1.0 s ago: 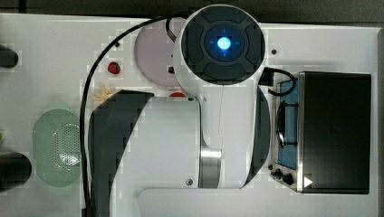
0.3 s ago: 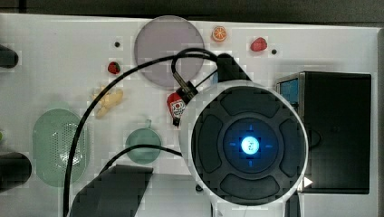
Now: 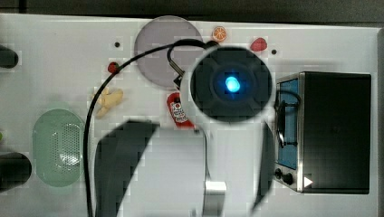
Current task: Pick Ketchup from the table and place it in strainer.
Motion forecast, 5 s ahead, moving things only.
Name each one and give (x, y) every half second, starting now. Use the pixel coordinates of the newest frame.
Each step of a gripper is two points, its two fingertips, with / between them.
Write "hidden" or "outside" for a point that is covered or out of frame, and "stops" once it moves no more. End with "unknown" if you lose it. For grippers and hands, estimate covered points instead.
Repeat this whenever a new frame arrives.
red ketchup bottle: (181, 115) hidden (181, 115) (181, 115) (181, 115) (178, 114) (179, 114) (153, 120) (126, 125) (98, 131) (56, 146)
gripper: (219, 121)/(189, 92) (204, 117)/(174, 106) (201, 109)/(172, 108) (199, 112)/(173, 115) (194, 125)/(171, 129) (195, 121)/(171, 124) (193, 120)/(175, 123) (193, 117)/(174, 120) (169, 115)/(144, 119) (102, 139)/(78, 140) (56, 155)/(33, 154)

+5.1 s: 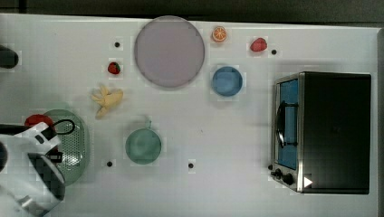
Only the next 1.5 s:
red ketchup bottle: (46, 150) (67, 142) (65, 142) hidden
gripper: (54, 156)/(30, 154) (67, 156)/(37, 153) (86, 149)/(57, 140) (133, 124)/(103, 101)

